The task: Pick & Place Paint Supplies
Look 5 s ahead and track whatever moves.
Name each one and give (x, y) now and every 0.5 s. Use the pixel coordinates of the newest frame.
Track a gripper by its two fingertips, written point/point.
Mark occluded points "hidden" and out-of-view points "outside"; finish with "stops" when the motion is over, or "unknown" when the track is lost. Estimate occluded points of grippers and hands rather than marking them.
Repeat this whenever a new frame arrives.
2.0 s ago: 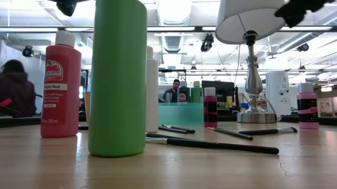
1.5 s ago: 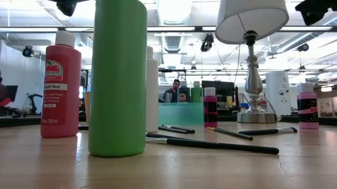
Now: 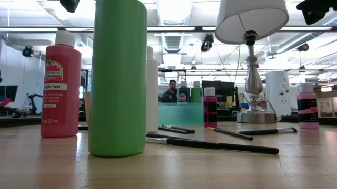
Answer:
yellow paint bottle: hidden hidden hidden hidden hidden hidden hidden hidden (152, 94) (165, 70) (166, 76)
robot's left gripper: outside (122, 22)/(121, 19) (135, 34)/(136, 32) (140, 50)/(144, 47) (142, 67)/(146, 65) (145, 73)/(150, 72) (148, 77)/(154, 76) (150, 75)/(154, 75) (154, 72)/(157, 71) (163, 48)/(167, 46) (161, 43)/(165, 41)

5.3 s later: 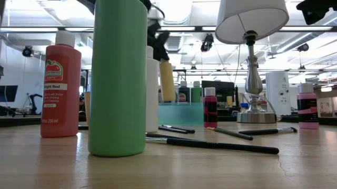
yellow paint bottle: (167, 79) (171, 93) (171, 99) (171, 101) stops
robot's left gripper: (163, 61)/(167, 60) (168, 75)/(172, 74) (168, 81)/(172, 80) (167, 80)/(172, 80) (167, 80)/(173, 80) (162, 67)/(167, 67) (163, 40)/(168, 38) (167, 19)/(169, 14) (143, 11)/(143, 3) (133, 39)/(133, 34) (136, 44)/(135, 34)

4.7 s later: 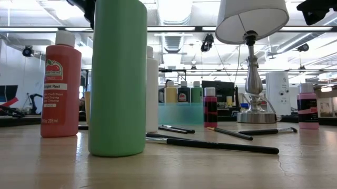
white paint bottle: (146, 91) (146, 91) (146, 91) (146, 91) (146, 91) (147, 89) (158, 61) (162, 46) (158, 66) (157, 82) (157, 91)
robot's left gripper: (135, 37)/(135, 30) (137, 54)/(137, 47) (146, 60)/(149, 53) (148, 60)/(151, 53) (149, 59)/(150, 54) (149, 58)/(150, 54) (157, 25)/(159, 20) (158, 22)/(162, 20) (154, 47)/(159, 46) (151, 63)/(156, 61) (152, 76)/(157, 75)

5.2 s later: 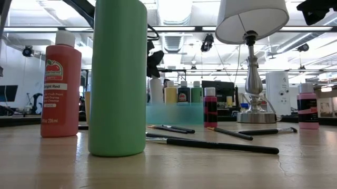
white paint bottle: (156, 94) (158, 98) (159, 101) stops
robot's left gripper: (153, 77)/(157, 76) (155, 82)/(159, 81) (157, 85)/(163, 85) (155, 77)/(162, 76) (152, 54)/(158, 52) (134, 39)/(139, 35) (117, 26)/(118, 16) (120, 17)/(116, 5) outside outside outside

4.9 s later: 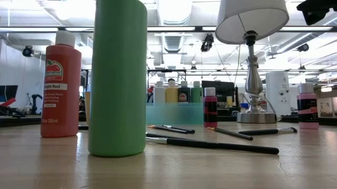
robot's left gripper: outside outside outside outside outside outside (128, 3)/(136, 1) (132, 7)/(138, 4) (131, 24)/(135, 21) (136, 7)/(134, 4) (133, 15)/(133, 10)

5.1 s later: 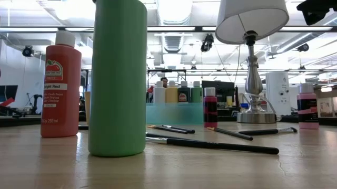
robot's left gripper: (135, 19)/(134, 13) outside (130, 2)/outside outside outside outside outside (138, 8)/outside (139, 8)/outside (137, 4)/outside (138, 6)/outside

